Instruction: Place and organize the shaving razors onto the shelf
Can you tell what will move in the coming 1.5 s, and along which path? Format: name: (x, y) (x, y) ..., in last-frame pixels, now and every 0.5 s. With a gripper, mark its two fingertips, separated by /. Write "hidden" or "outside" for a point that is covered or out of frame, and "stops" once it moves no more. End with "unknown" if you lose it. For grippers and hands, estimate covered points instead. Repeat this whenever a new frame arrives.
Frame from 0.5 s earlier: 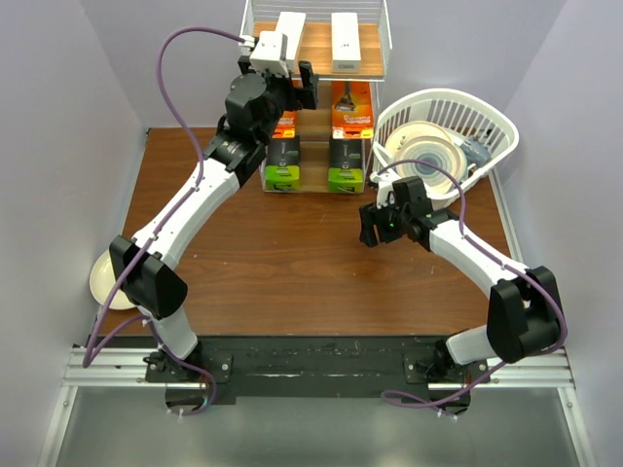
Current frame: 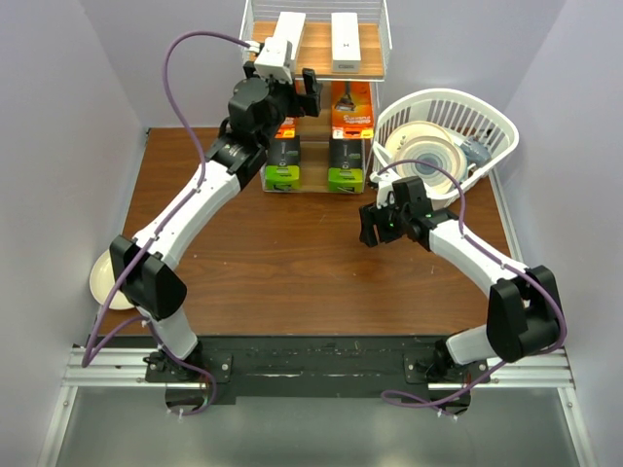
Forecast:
robot's left gripper: (284, 79)/(321, 84) (257, 106)/(294, 115) (215, 123)/(215, 123) (213, 149)/(246, 154)
robot's right gripper: (361, 238)/(379, 231) (358, 227)/(375, 220) (332, 182)/(351, 171) (319, 215)/(346, 199)

